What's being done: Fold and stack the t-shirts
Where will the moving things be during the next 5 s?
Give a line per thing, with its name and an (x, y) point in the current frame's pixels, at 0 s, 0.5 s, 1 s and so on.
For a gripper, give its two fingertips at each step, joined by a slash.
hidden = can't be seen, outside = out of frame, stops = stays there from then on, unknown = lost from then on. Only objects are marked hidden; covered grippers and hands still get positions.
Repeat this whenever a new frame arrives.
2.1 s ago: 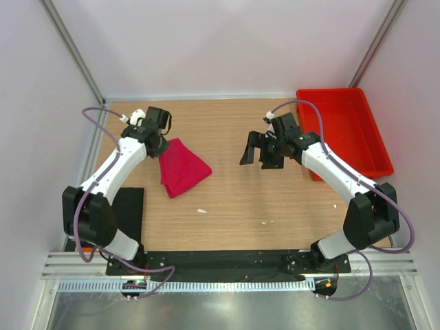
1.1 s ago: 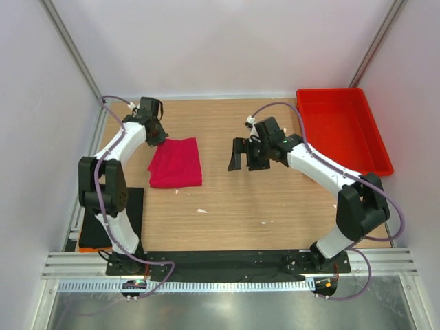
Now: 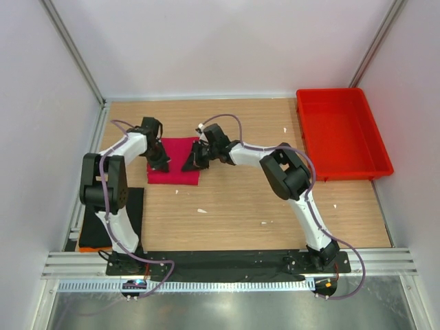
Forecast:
folded magenta t-shirt: (173, 161) (205, 162) stops
robot's left gripper: (168, 171)/(168, 171) (200, 173)/(200, 172) (197, 173)/(197, 173) (188, 188)/(188, 188) (188, 184)/(188, 184) (180, 180)/(188, 175) (183, 187)/(186, 178) (183, 187)/(185, 179) (183, 193)/(185, 187) (186, 187)/(186, 187) (185, 180)/(185, 180)
robot's right gripper: (183, 170)/(183, 170) (222, 172)/(222, 173) (210, 172)/(210, 172) (212, 182)/(213, 182) (208, 166)/(216, 167) (213, 166)/(230, 151) (224, 194)/(228, 170) (211, 205)/(207, 183) (196, 199)/(192, 179) (193, 195)/(190, 177) (193, 190)/(191, 178)

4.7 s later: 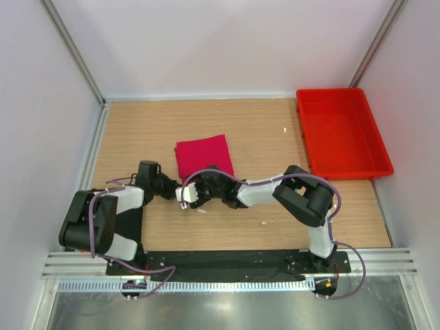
folded magenta t-shirt: (205, 162) (205, 162) (205, 162) (205, 161) (204, 159) (204, 158) (204, 157) (204, 157) (194, 162) (164, 174) (134, 172)
robot's left gripper: (185, 187)/(185, 187) (185, 181)/(185, 181) (181, 185)/(185, 174) (173, 183)/(179, 167) (181, 177)/(186, 160) (184, 169)/(188, 152) (185, 164)/(189, 149) (188, 158)/(189, 153) (178, 158)/(178, 158) (148, 155)/(148, 155) (119, 148)/(119, 147)
robot's right gripper: (193, 192)/(191, 176) (192, 189)/(190, 176) (190, 181)/(190, 181) (193, 178)/(193, 178) (195, 171)/(195, 171) (196, 169)/(196, 169) (198, 164)/(198, 164) (198, 162)/(198, 162) (210, 161)/(225, 141) (229, 174)/(249, 158) (228, 178)/(247, 162)

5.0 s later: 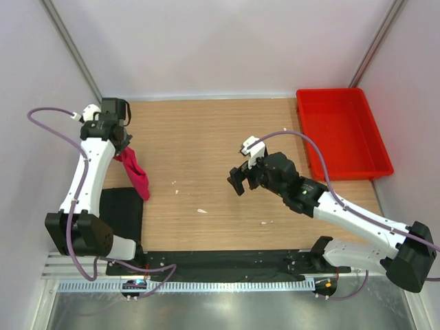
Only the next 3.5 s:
folded magenta t-shirt: (133, 172) (126, 181) (123, 187) (121, 192) (118, 199) (114, 218) stops
robot's left gripper: (119, 148)/(119, 147) (104, 165)/(104, 165) (92, 175)/(92, 175) (87, 180)/(87, 180) (87, 201)/(87, 201) (85, 228)/(88, 203) (139, 181)/(157, 162) (192, 198)/(200, 187)
robot's right gripper: (228, 178)/(247, 162) (228, 180)/(246, 163) (226, 185)/(243, 167) (226, 186)/(243, 168) (227, 189)/(244, 171) (228, 193)/(245, 174) (228, 192)/(247, 178) (258, 200)/(276, 206)

